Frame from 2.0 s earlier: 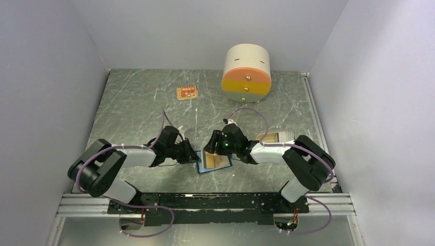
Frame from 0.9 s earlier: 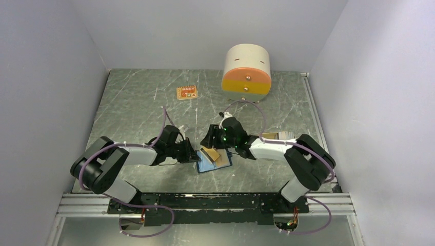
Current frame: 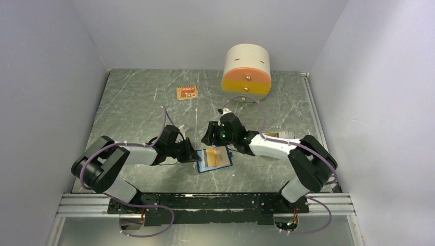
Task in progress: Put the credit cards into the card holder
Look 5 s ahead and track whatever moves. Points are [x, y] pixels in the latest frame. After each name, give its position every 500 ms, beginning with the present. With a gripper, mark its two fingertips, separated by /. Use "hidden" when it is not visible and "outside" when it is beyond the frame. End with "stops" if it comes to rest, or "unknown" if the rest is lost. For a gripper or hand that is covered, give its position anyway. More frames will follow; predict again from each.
robot's right gripper: [202, 141]/[210, 140] [194, 149]/[201, 148] [194, 149]/[200, 149] [204, 148]/[214, 149] [204, 149]/[213, 150] [203, 151]/[212, 152] [207, 149]/[216, 151] [205, 150]/[214, 151] [195, 142]/[204, 141] [196, 146]/[203, 145] [197, 150]/[204, 150]

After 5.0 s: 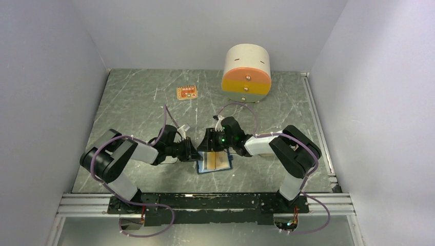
robot's right gripper: [197, 149]/[204, 149] [195, 153]/[201, 153] [208, 148]/[216, 149] [208, 148]/[217, 150] [207, 150]/[214, 152] stops

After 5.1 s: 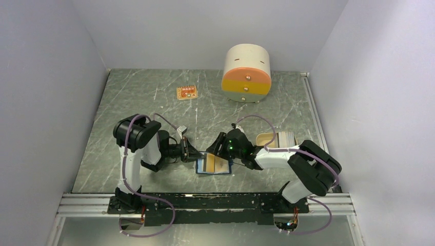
blue card holder: [213, 163] [213, 164] [213, 164] [214, 164] [217, 163] [220, 164] [223, 166] [227, 167] stops
robot's left gripper: [205, 158]/[205, 158] [204, 159]/[205, 157] [204, 157]/[204, 156] [203, 157]/[204, 155] [211, 153]/[213, 152] [216, 155]/[219, 155] [218, 156]/[222, 155] [226, 156]/[230, 156] [227, 158]/[230, 157] [228, 155]/[233, 154] [228, 151]/[232, 151]
robot's right gripper: [207, 150]/[215, 154] [206, 151]/[213, 155] [205, 155]/[214, 158] [206, 155]/[215, 158] [227, 144]/[236, 147] [229, 151]/[237, 154] [228, 154]/[235, 157] [227, 158]/[232, 160] [230, 158]/[236, 160] [236, 160]/[244, 164] [239, 157]/[246, 163]

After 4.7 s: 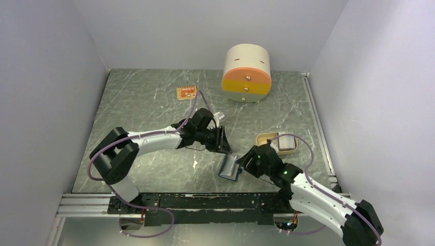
blue card holder: [230, 167] [230, 168] [230, 167] [226, 166] [217, 166] [211, 166] [211, 166] [208, 167] [200, 169] stops
robot's left gripper: [228, 153]/[232, 152] [233, 156]/[237, 155] [235, 146]/[238, 146] [204, 150]/[204, 150] [201, 155]/[201, 155] [205, 161]/[207, 161] [204, 157]/[206, 157] [192, 157]/[196, 156] [190, 164]/[193, 163] stops
robot's right gripper: [237, 161]/[245, 167] [239, 156]/[246, 163] [238, 155]/[245, 161] [232, 161]/[240, 165] [209, 156]/[217, 158] [219, 155]/[226, 155] [220, 160]/[225, 153] [208, 166]/[212, 159] [205, 166]/[207, 156] [212, 172]/[211, 163] [208, 169]/[207, 162]

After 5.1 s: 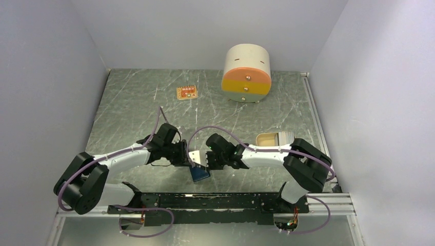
blue card holder: [199, 169] [197, 167] [196, 168] [196, 170] [204, 171] [211, 172] [217, 172] [222, 173] stops
robot's left gripper: [191, 164]/[194, 163] [189, 160]/[192, 159] [189, 162]/[192, 161] [192, 161]/[195, 160] [198, 163]/[202, 162] [206, 167]/[209, 166] [215, 164]/[218, 163] [221, 163]/[224, 163] stops
robot's right gripper: [207, 167]/[207, 164] [205, 166]/[206, 162] [200, 164]/[201, 160] [197, 164]/[199, 161] [201, 164]/[202, 161] [208, 168]/[211, 161] [218, 156]/[225, 152] [233, 162]/[236, 162] [236, 171]/[239, 171] [235, 171]/[238, 171] [234, 170]/[234, 170]

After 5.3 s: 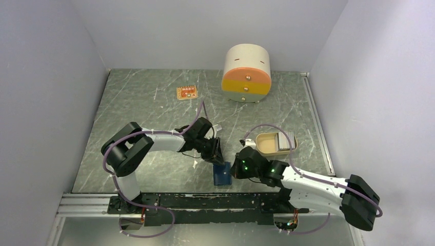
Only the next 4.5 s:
robot's left gripper: [222, 164]/[224, 164] [222, 164]/[225, 164] [222, 164]/[225, 164] [222, 164]/[225, 164] [223, 164]/[226, 163] [210, 154]/[214, 153] [208, 167]/[211, 167] stops

